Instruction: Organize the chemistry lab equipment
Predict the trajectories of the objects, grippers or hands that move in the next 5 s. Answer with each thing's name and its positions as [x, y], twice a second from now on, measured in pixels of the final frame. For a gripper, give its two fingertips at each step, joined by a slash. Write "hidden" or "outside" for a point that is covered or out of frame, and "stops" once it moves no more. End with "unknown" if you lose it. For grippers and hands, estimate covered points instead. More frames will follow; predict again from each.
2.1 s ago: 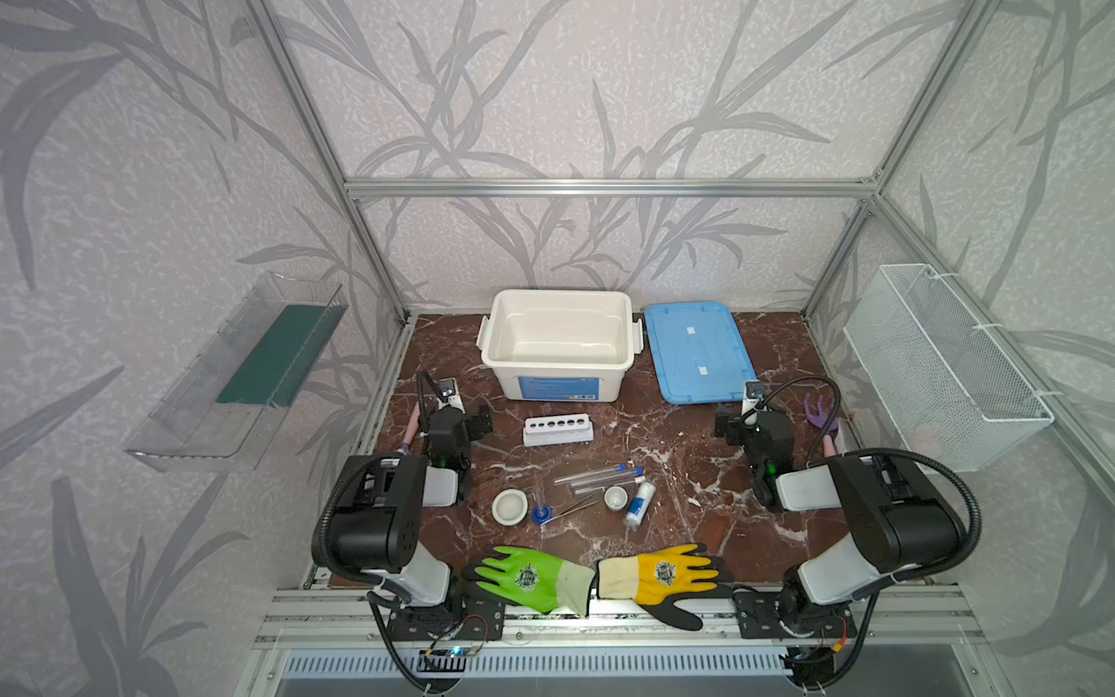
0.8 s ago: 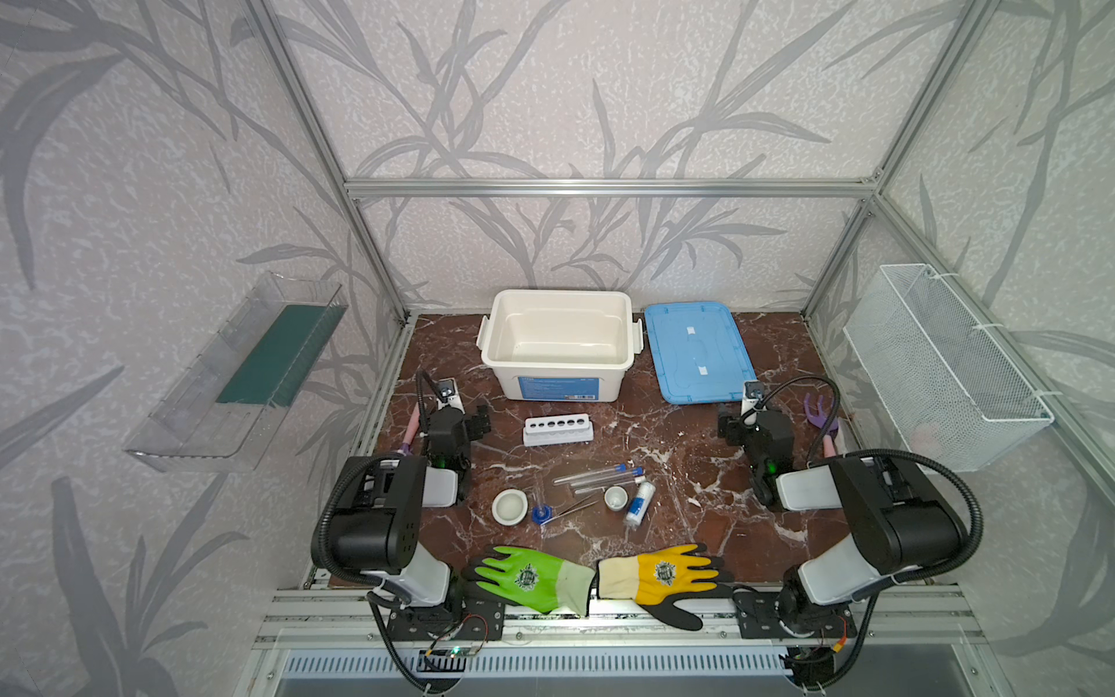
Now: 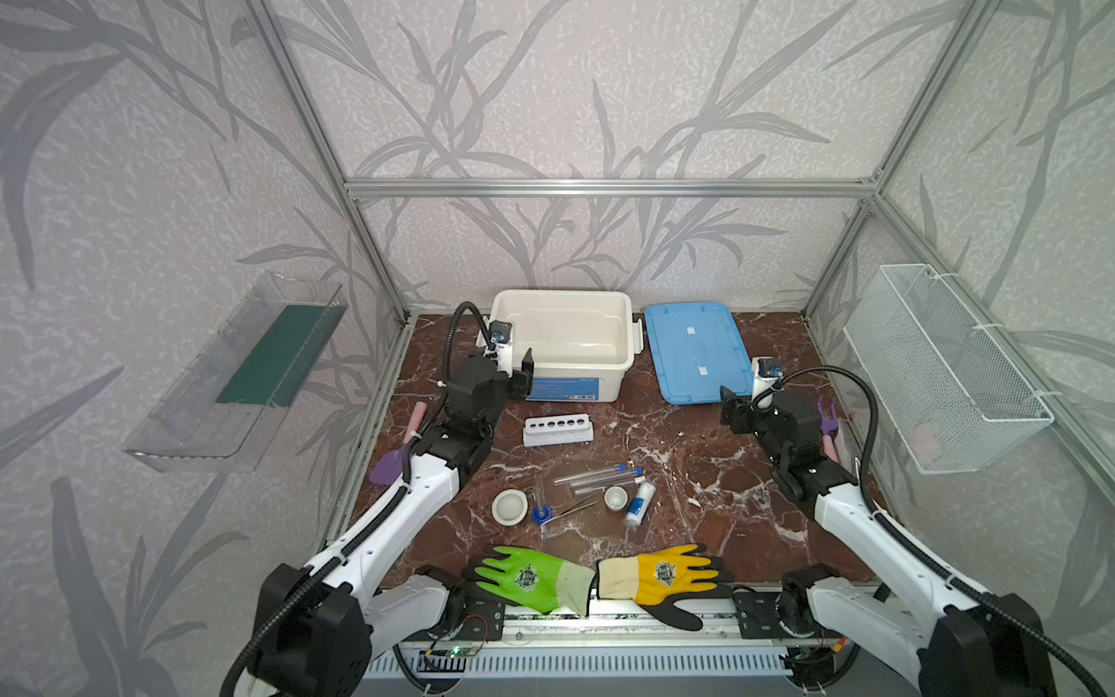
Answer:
blue-capped test tube: [591, 474] [591, 474] [591, 474] [591, 474] [591, 474] [590, 472] [588, 471] [587, 469] [593, 459] [604, 426] [613, 408]
robot's left gripper: [495, 345]/[528, 351] [568, 399]/[587, 417] [590, 455]/[599, 468] [582, 470]/[588, 479] [581, 468]/[586, 476] [581, 469]/[586, 477] [579, 470]/[584, 478] [582, 471]/[585, 477] [586, 466]/[589, 470] [598, 432]/[601, 436] [608, 418]/[612, 422]
robot's right gripper: [722, 389]/[759, 386] [709, 396]/[744, 392] [709, 398]/[735, 394] [701, 403]/[725, 399] [699, 409]/[723, 405] [699, 408]/[723, 404] [698, 408]/[722, 405] [698, 409]/[722, 407] [696, 412]/[720, 409] [677, 398]/[697, 391] [644, 406]/[657, 395]

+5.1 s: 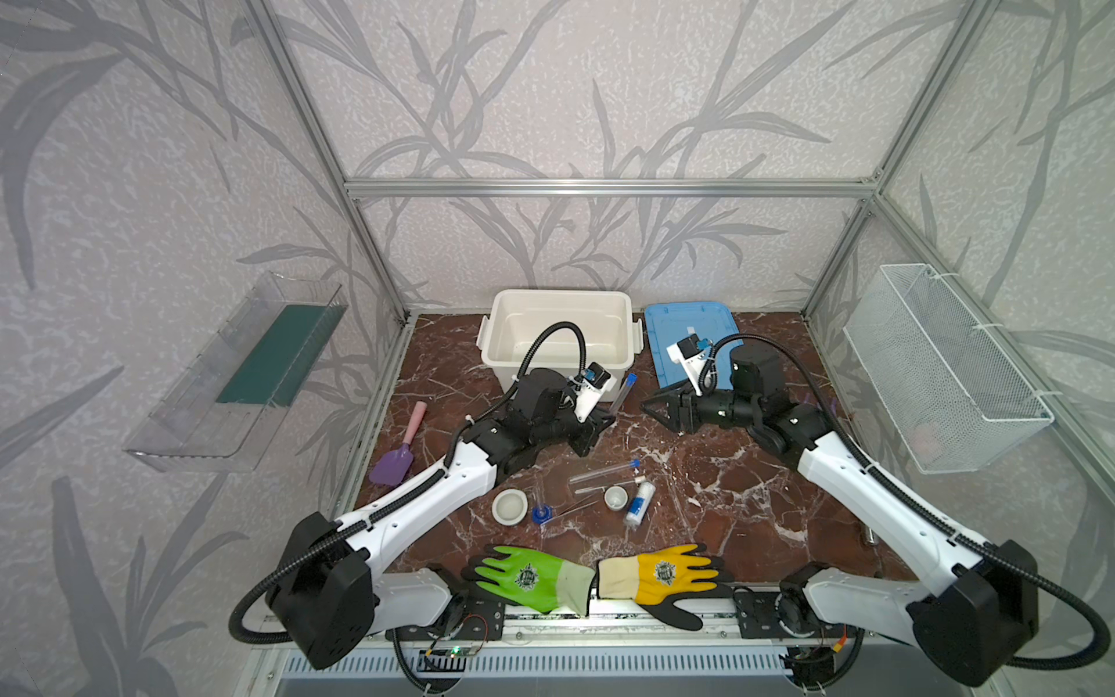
blue-capped test tube: [615, 406] [617, 406] [617, 406] [617, 406] [617, 407] [601, 407] [579, 406] [559, 407] [546, 407] stops
robot's left gripper: [610, 416]/[614, 420] [614, 419]/[617, 423] [614, 419]/[617, 423] [614, 420]/[617, 423] [612, 418]/[618, 424] [586, 402]/[605, 416] [494, 388]/[522, 394] [485, 407]/[513, 411] [491, 409]/[518, 414] stops
robot's right gripper: [640, 405]/[652, 396] [631, 387]/[641, 380] [624, 382]/[633, 376] [622, 387]/[629, 383] [622, 386]/[625, 384] [608, 383]/[613, 380] [568, 385]/[573, 381] [539, 383]/[544, 379] stops

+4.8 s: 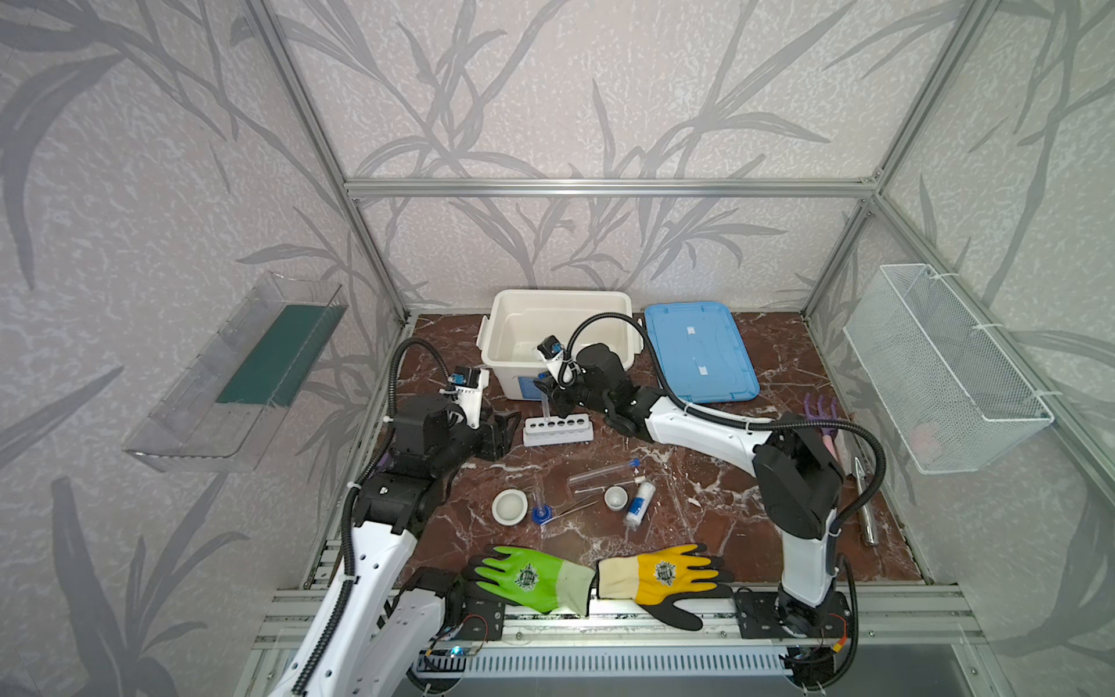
robot's left gripper: [493, 409]/[520, 415] [494, 409]/[520, 415] [494, 409]/[520, 415] [495, 409]/[521, 415] [496, 409]/[522, 416] [496, 409]/[522, 416] [500, 410]/[525, 418] [537, 429]/[558, 443] [574, 444]/[591, 461] [585, 454]/[598, 471] [593, 458]/[604, 474]
robot's right gripper: [534, 382]/[539, 377] [536, 383]/[541, 378] [541, 391]/[546, 386] [542, 398]/[547, 393] [540, 399]/[545, 393] [535, 407]/[549, 390] [545, 397]/[563, 376] [612, 386]/[632, 370] [665, 397]/[686, 388] [674, 393]/[693, 388] [675, 394]/[694, 390]

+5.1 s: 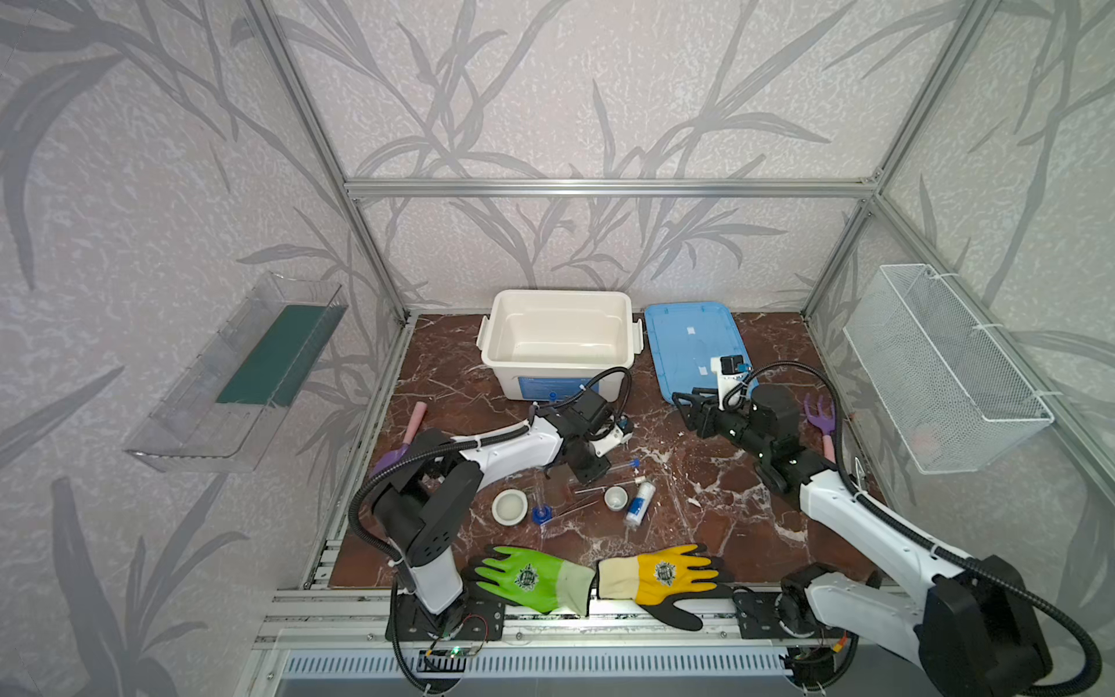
blue-capped test tube: [605, 472] [605, 472] [604, 472] [603, 468] [603, 463] [611, 430] [613, 413] stops
robot's left gripper: [592, 461]/[602, 476] [597, 462]/[604, 473] [597, 467]/[604, 477] [600, 469]/[604, 474] [602, 467]/[605, 471] [606, 433]/[608, 437] [610, 417]/[614, 421] stops
robot's right gripper: [674, 395]/[692, 391] [674, 394]/[692, 390] [675, 397]/[694, 393] [676, 397]/[694, 393] [683, 397]/[700, 395] [670, 395]/[684, 393] [645, 403]/[655, 398] [630, 396]/[639, 390] [625, 389]/[632, 385] stops

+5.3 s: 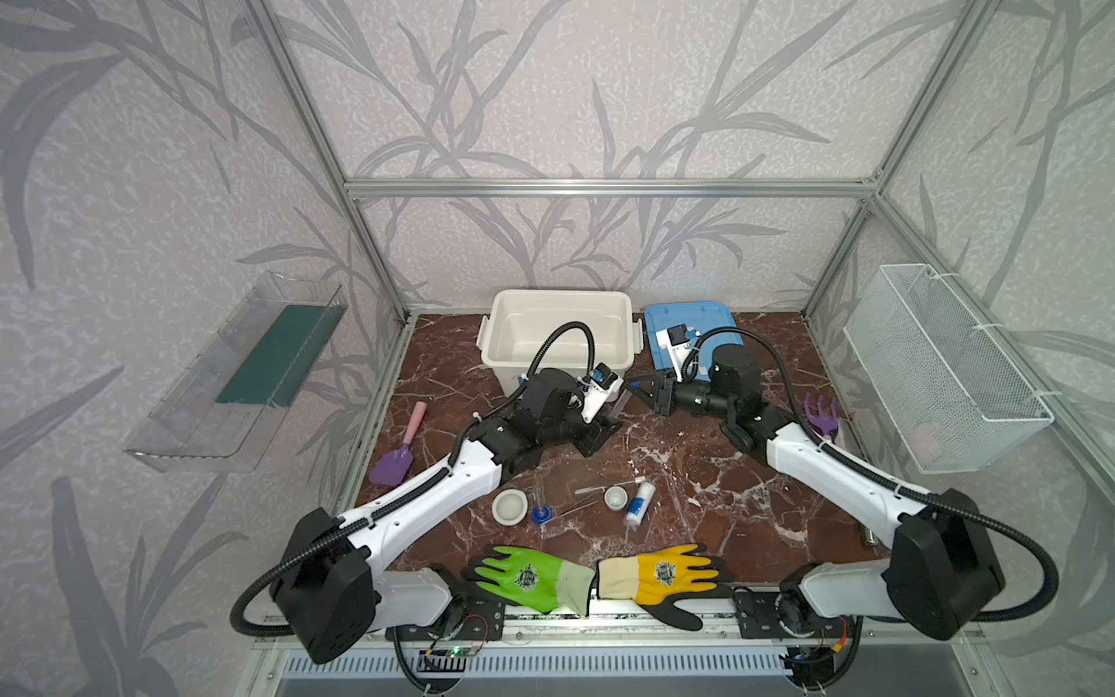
blue-capped test tube: [618, 406] [602, 402] [589, 401] [577, 402] [566, 402] [560, 404] stops
robot's left gripper: [608, 411]/[622, 425] [550, 375]/[573, 391] [496, 398]/[523, 406] [489, 403]/[516, 410] stops
robot's right gripper: [623, 383]/[626, 381] [606, 369]/[610, 366] [577, 373]/[582, 368] [558, 375]/[563, 371] [553, 379]/[558, 375] [551, 378]/[556, 374] [550, 378]/[555, 374] [549, 382]/[554, 378] stops

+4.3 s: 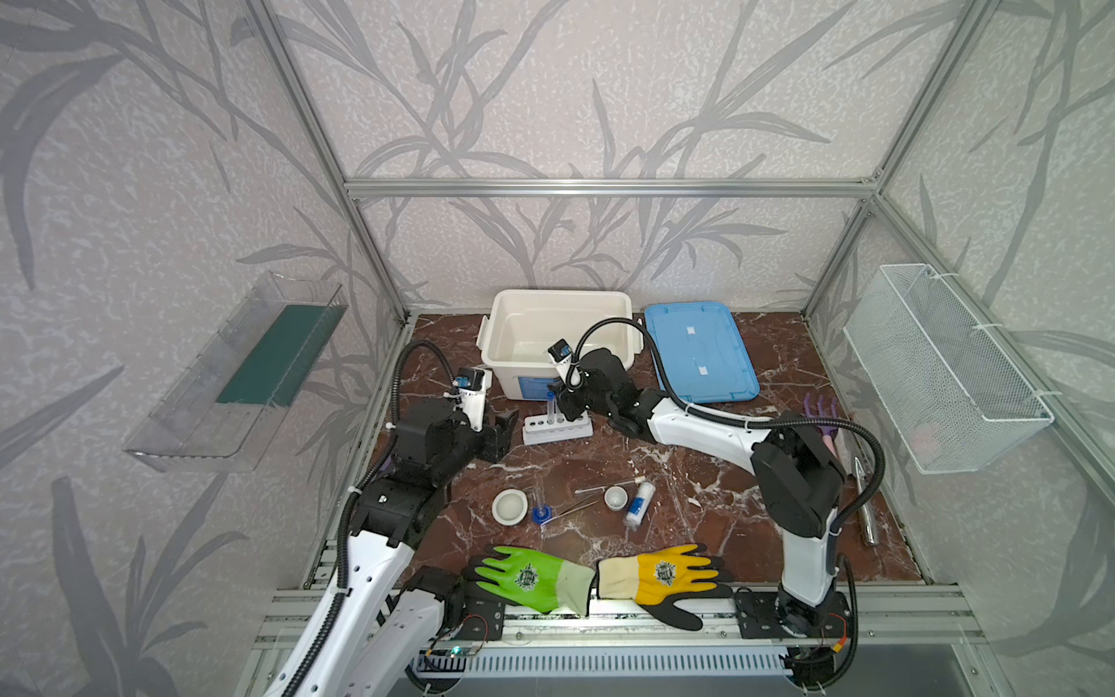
robot's left gripper: [491, 406]/[517, 413] [491, 406]/[518, 413] [492, 406]/[518, 413] [493, 406]/[519, 414] [505, 411]/[529, 420] [536, 429]/[558, 443] [564, 444]/[581, 463] [567, 457]/[581, 475] [572, 470]/[584, 488] stops
robot's right gripper: [547, 387]/[553, 382] [547, 389]/[554, 383] [546, 390]/[556, 381] [550, 381]/[560, 372] [562, 379]/[573, 369] [605, 385]/[617, 376] [654, 392]/[668, 385] [666, 398]/[680, 393] stops

